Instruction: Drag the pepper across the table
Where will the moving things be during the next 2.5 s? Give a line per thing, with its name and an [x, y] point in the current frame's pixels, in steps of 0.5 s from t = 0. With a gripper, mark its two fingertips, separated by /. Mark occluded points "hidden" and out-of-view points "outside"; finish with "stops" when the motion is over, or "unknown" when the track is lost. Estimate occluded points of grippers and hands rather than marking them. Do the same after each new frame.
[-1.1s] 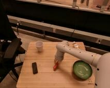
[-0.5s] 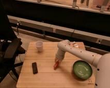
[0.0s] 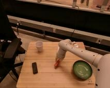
red pepper: [57, 63] [58, 62] [58, 62] [59, 61] [59, 61] [60, 60]
robot's right gripper: [58, 63]/[58, 62] [59, 62]/[58, 61] [59, 61]/[59, 61] [60, 60]/[59, 60] [60, 60]/[60, 60] [61, 60]/[60, 60]

